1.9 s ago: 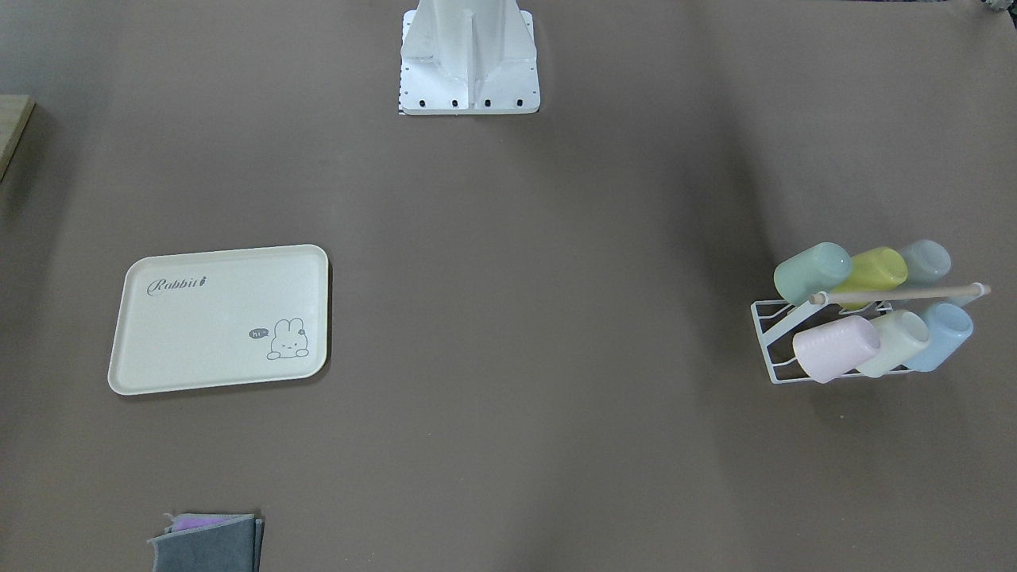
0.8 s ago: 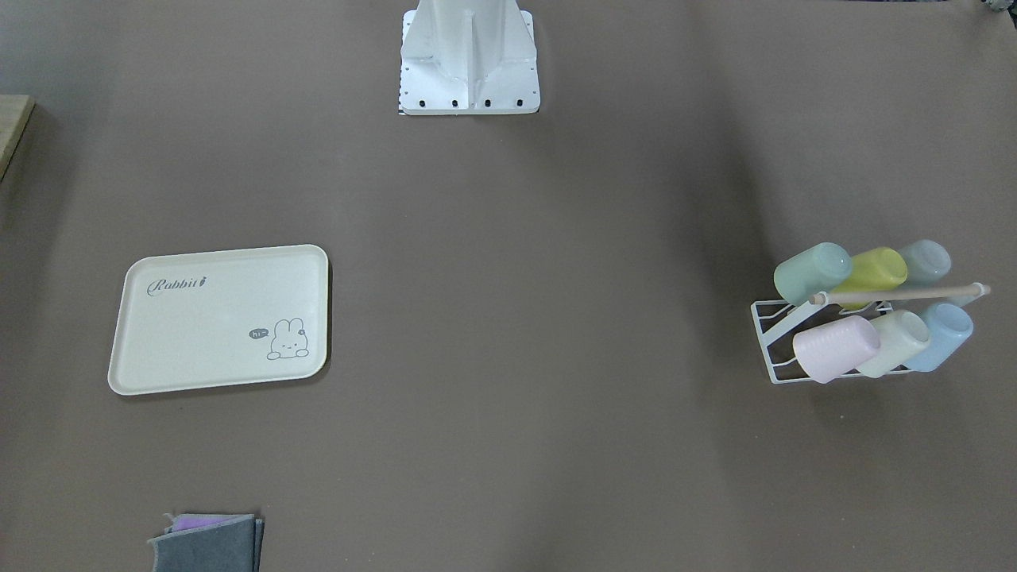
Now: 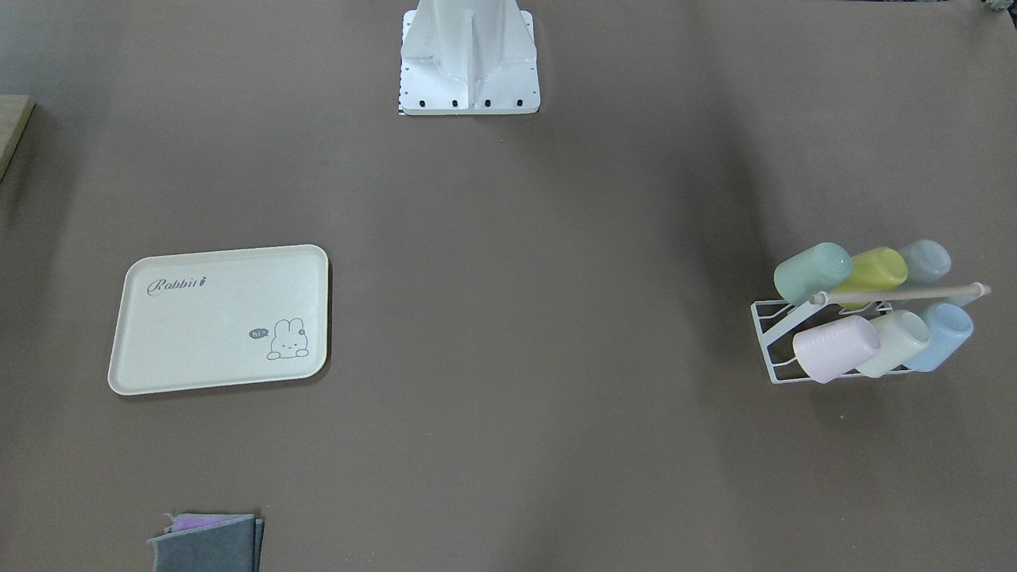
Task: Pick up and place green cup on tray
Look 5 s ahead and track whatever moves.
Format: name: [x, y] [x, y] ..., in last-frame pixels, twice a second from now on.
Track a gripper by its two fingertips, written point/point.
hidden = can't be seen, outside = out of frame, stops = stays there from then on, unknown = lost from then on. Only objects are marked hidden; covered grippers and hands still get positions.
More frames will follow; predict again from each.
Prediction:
robot's left gripper: outside outside outside/[1015, 170] [972, 178]/[896, 153] [850, 167]/[786, 138] [774, 161]/[728, 135] [729, 177]/[713, 158] [721, 192]/[736, 174] [753, 196]/[785, 180] [761, 207]/[801, 192] [761, 219]/[803, 203]
robot's right gripper: outside outside outside [104, 301]/[45, 306] [144, 315]/[89, 324] [139, 317]/[94, 326] [122, 317]/[81, 326] [120, 329]/[80, 339] [129, 339]/[90, 351] [133, 334]/[102, 344] [134, 334]/[111, 342]

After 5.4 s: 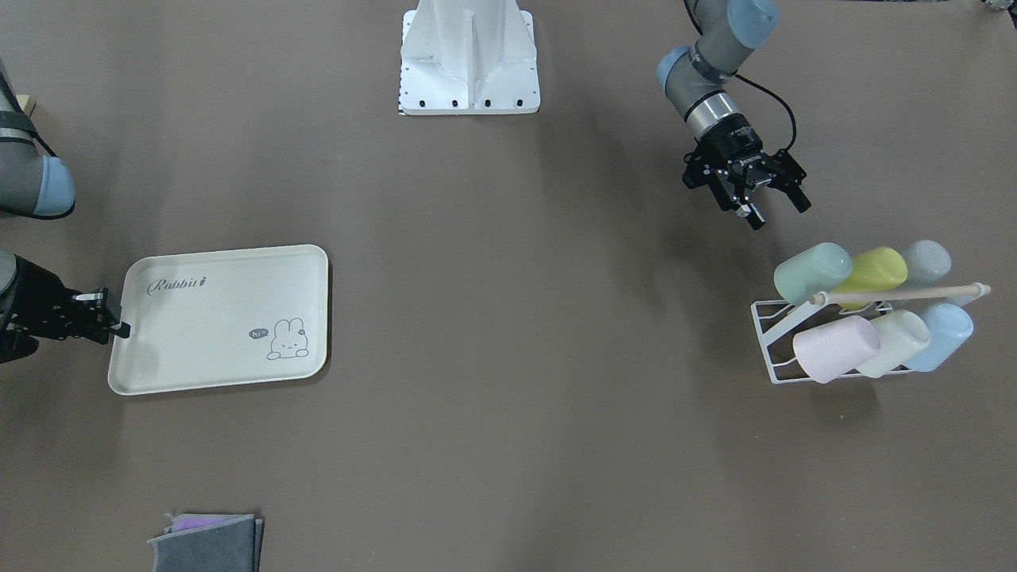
white rabbit tray: [221, 319] [221, 319] [223, 316] [229, 311] [265, 309] [359, 308] [416, 297] [472, 286] [494, 278] [486, 276] [486, 276]
green cup: [812, 272] [812, 272] [812, 272] [812, 272] [812, 272] [814, 272] [812, 272] [811, 273] [808, 270] [806, 261] [806, 248]
robot's left gripper: [765, 230]/[807, 214] [772, 248]/[814, 232] [772, 259]/[816, 241] [791, 269]/[833, 249] [800, 281]/[841, 260] [806, 286]/[846, 264] [812, 288]/[848, 268] [812, 291]/[842, 276] [808, 289]/[838, 273] [807, 279]/[838, 263] [827, 259]/[859, 242]
robot's right gripper: [138, 335]/[119, 341] [140, 337]/[124, 342] [138, 338]/[128, 341] [134, 339]/[131, 340] [154, 338]/[152, 339] [261, 323]/[258, 323] [391, 294]/[389, 295] [418, 286]/[415, 286] [405, 291]/[403, 291] [398, 293]/[387, 295] [377, 299]/[326, 306]

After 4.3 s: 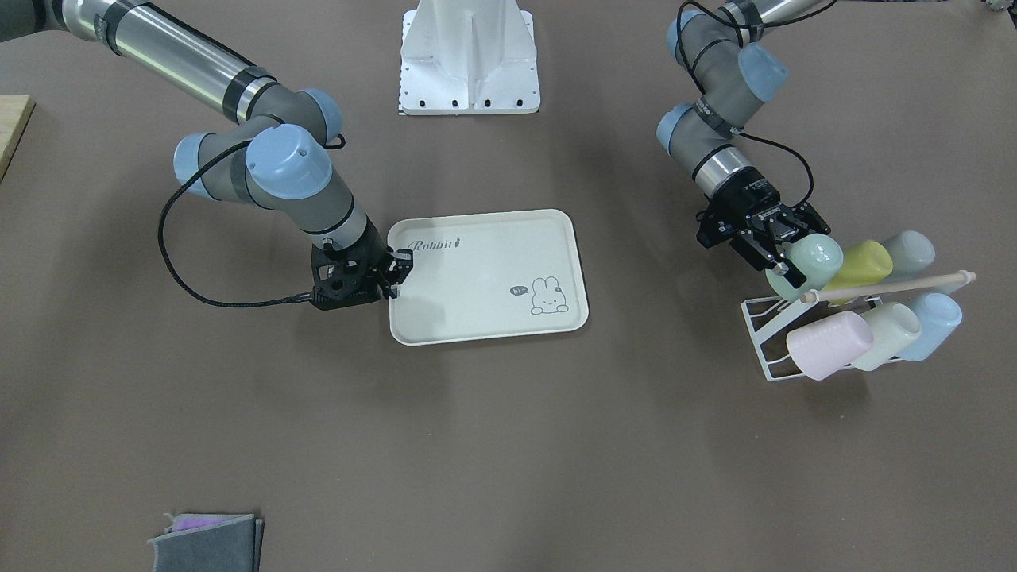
green cup: [806, 265] [806, 253] [806, 240] [810, 233] [830, 243] [795, 256] [715, 272] [642, 281] [584, 277] [525, 273] [481, 270]
robot's left gripper: [805, 283]/[837, 267] [818, 268]/[850, 252] [826, 245]/[858, 230] [804, 252]/[832, 243] [846, 268]/[859, 259] [829, 275]/[810, 259] [742, 310]/[717, 285] [661, 315]/[629, 285] [596, 329]/[562, 297] [525, 316]/[496, 282] [483, 299]/[456, 265]
robot's right gripper: [399, 292]/[396, 293] [392, 296]/[357, 302] [321, 311]/[266, 317] [170, 290]/[102, 307] [5, 221]/outside outside outside outside outside stops

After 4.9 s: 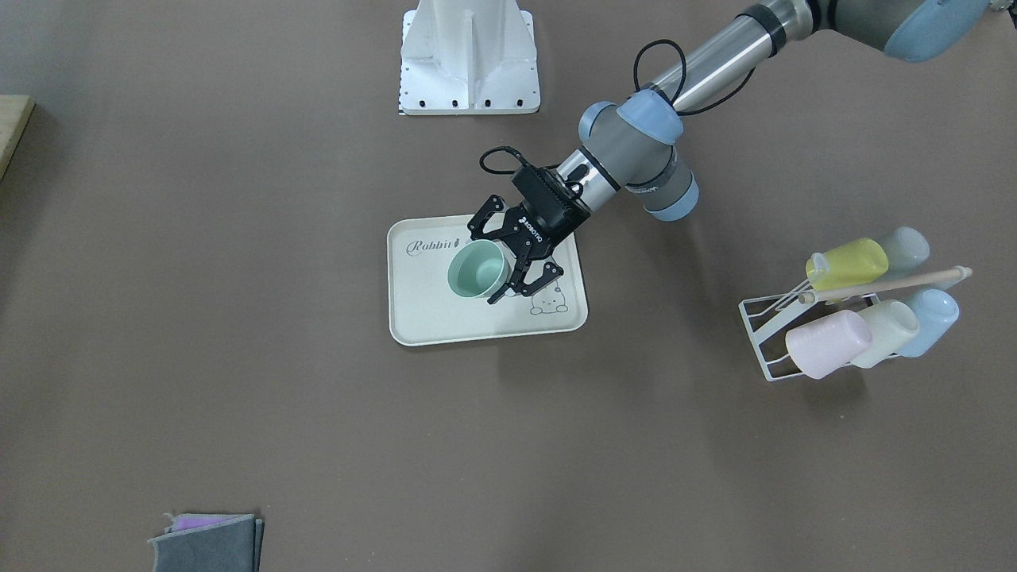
green cup: [481, 270] [481, 269] [480, 268] [488, 268] [497, 266] [507, 264] stops
robot's left gripper: [490, 301]/[462, 267] [481, 300]/[456, 267] [484, 297]/[459, 264] [489, 297]/[464, 265] [494, 296]/[469, 264] [518, 286]/[485, 242] [522, 261]/[489, 213] [541, 237]/[503, 184] [584, 280]/[535, 228] [635, 275]/[577, 225] [836, 289]/[772, 259]

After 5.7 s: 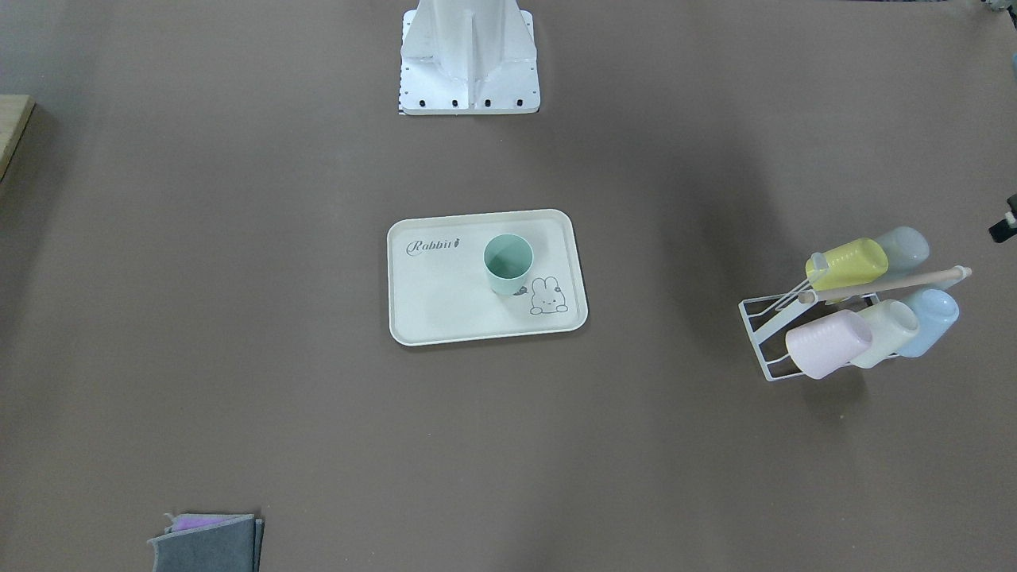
robot's left gripper: outside/[996, 235] outside outside outside outside outside stops

